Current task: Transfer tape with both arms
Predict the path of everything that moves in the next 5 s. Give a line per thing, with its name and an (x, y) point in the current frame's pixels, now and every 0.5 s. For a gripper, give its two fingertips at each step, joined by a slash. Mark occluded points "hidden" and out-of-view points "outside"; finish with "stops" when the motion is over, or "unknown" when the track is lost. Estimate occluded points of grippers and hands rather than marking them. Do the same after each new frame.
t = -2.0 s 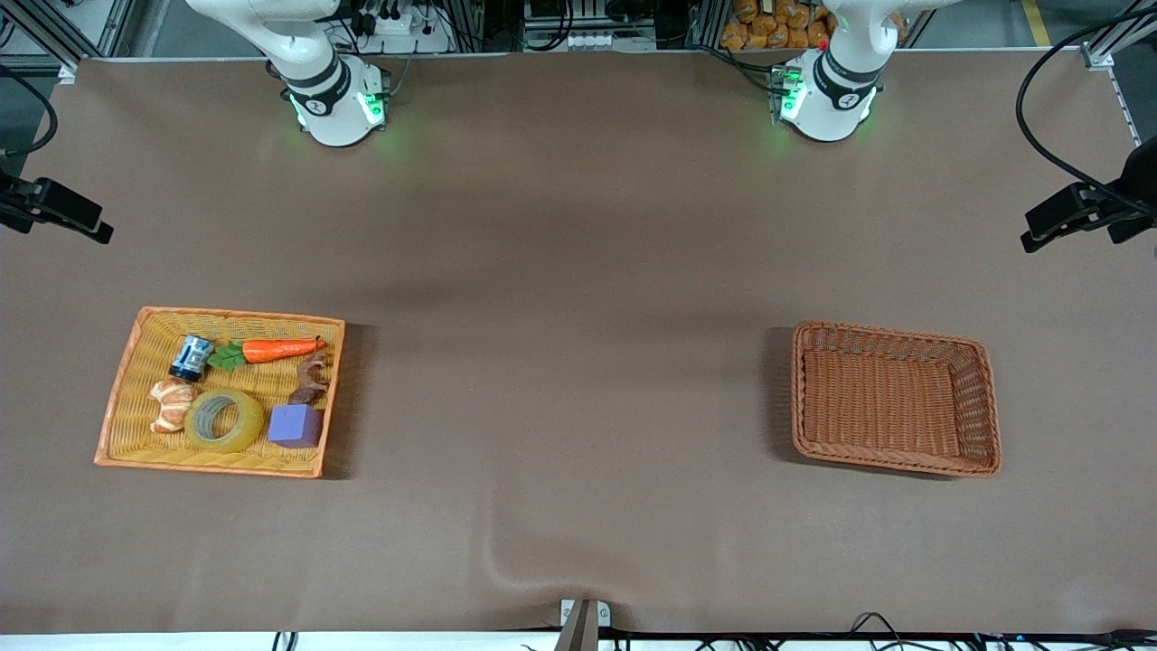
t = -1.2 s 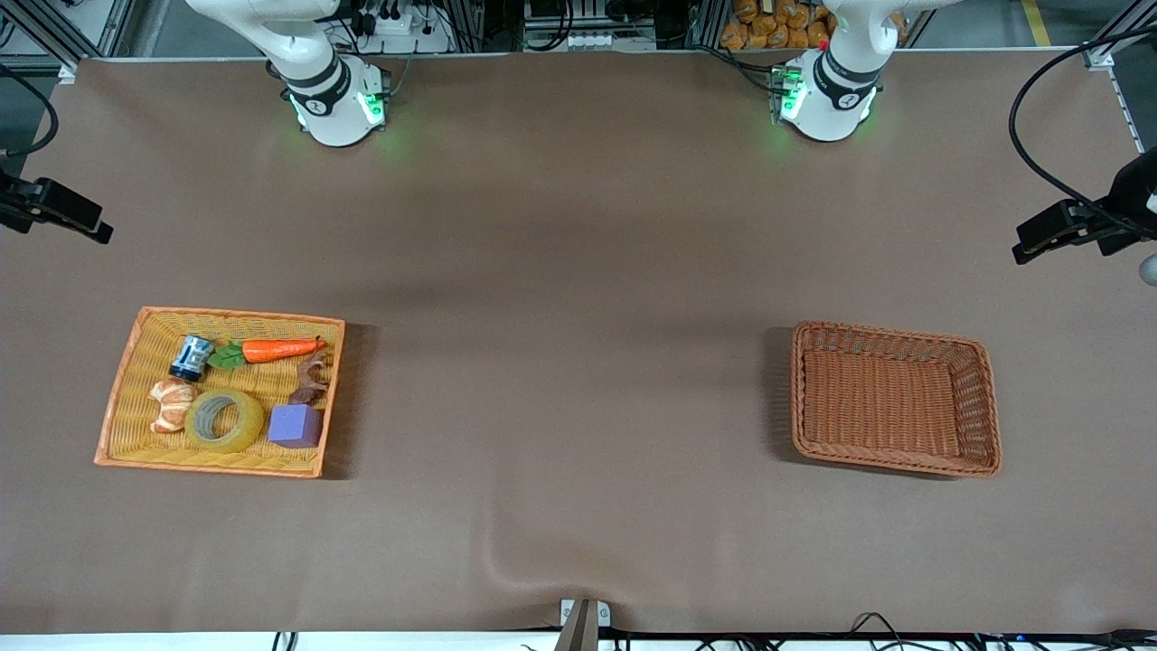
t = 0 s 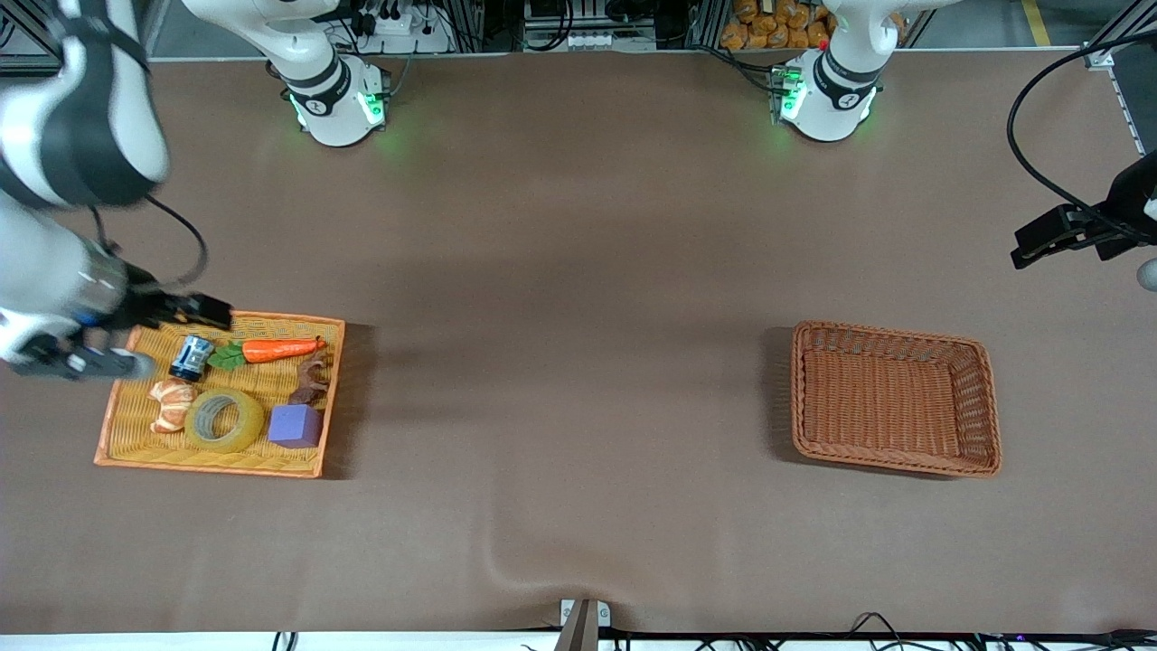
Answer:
yellow tape roll: (224, 420) (224, 420) (224, 420) (224, 420) (224, 420) (220, 421) (208, 428) (232, 427) (395, 399) (549, 357) (575, 359)
robot's right gripper: (164, 324)/(229, 325) (150, 389)/(207, 385) (181, 418)/(233, 407) (208, 414)/(257, 401) (215, 406)/(262, 396) (238, 411)/(250, 409) (229, 424)/(242, 421) (251, 415)/(265, 410) (409, 376)/(421, 368) (566, 333)/(573, 322) (587, 336)/(591, 325)

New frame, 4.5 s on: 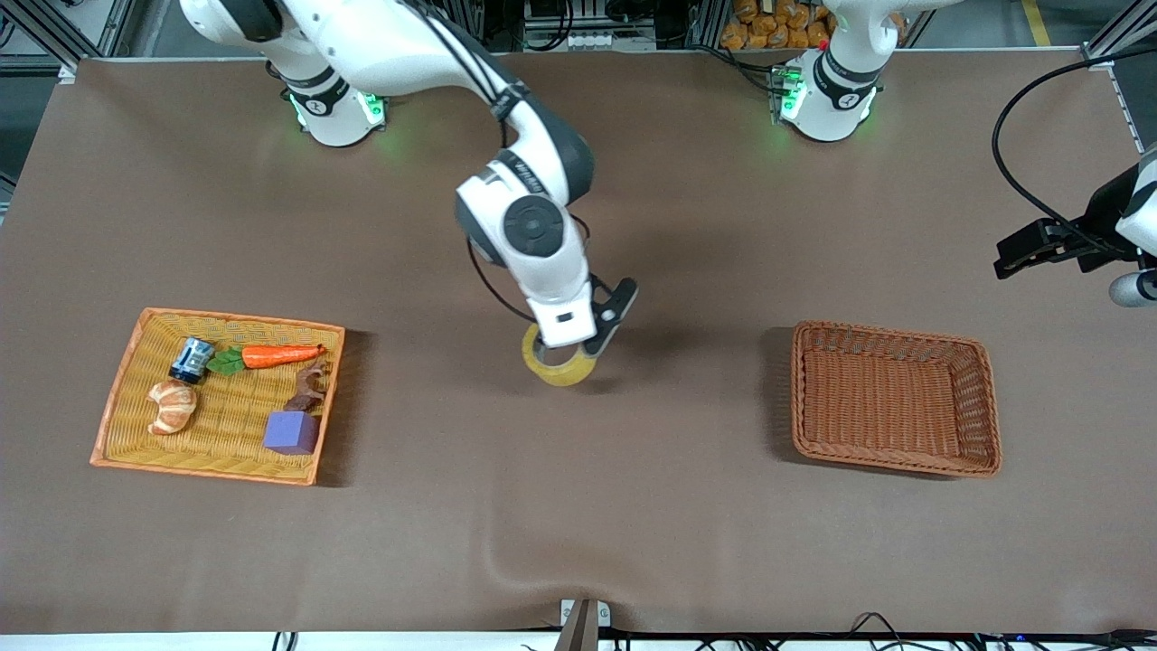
yellow tape roll: (559, 354) (576, 359) (591, 363) (591, 363) (591, 363) (591, 363) (591, 363) (591, 363) (591, 363) (597, 370) (706, 378)
robot's left gripper: (1001, 273)/(1078, 265) (1001, 273)/(1077, 266) (978, 288)/(1054, 283) (802, 345)/(868, 337) (694, 375)/(753, 369) (604, 368)/(656, 361) (581, 362)/(631, 357) (585, 357)/(632, 353) (594, 357)/(633, 354) (610, 365)/(621, 364) (717, 408)/(730, 405)
robot's right gripper: (570, 332)/(577, 321) (587, 337)/(591, 327) (594, 362)/(610, 325) (515, 400)/(547, 356) (301, 433)/(354, 399) (128, 358)/(195, 343) (81, 261)/(149, 269) (56, 247)/(127, 256) (65, 244)/(137, 252) (75, 245)/(148, 252) (73, 249)/(146, 256)

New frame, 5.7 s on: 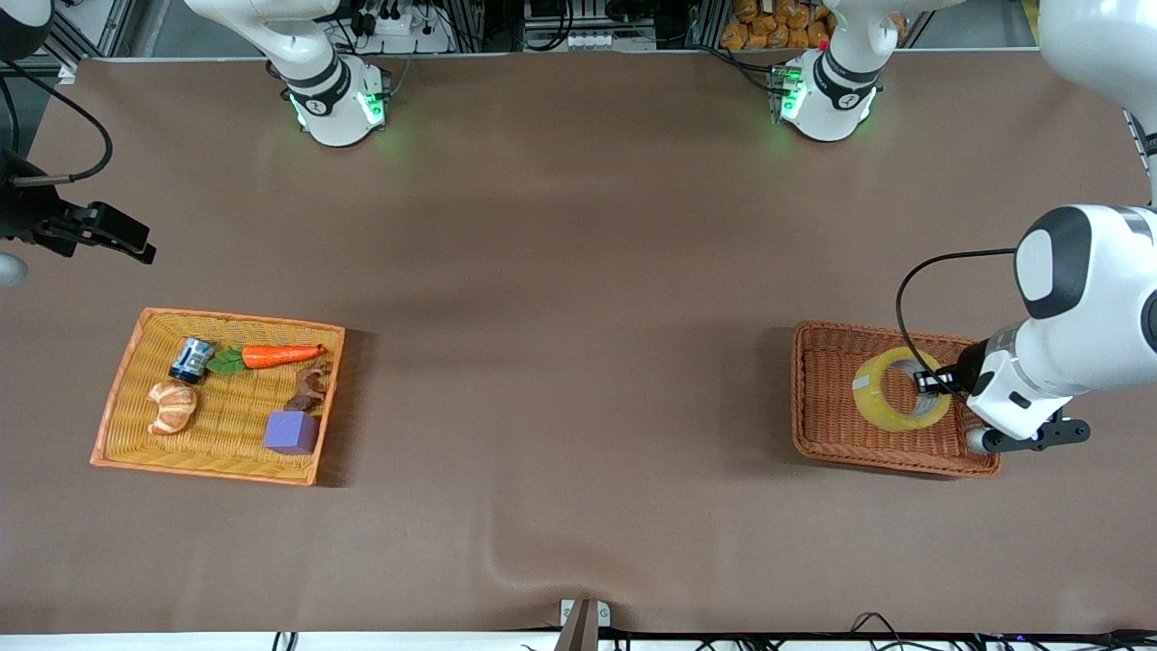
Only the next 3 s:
robot's left gripper: (918, 390)/(932, 388) (923, 380)/(935, 378) (905, 385)/(921, 382) (941, 402)/(994, 393) (1012, 349)/(1084, 338) (1023, 266)/(1101, 256) (1016, 243)/(1096, 236)
robot's right gripper: (77, 250)/(150, 256) (78, 250)/(151, 256) (78, 248)/(151, 254) (71, 245)/(143, 252) (51, 242)/(123, 243) stops

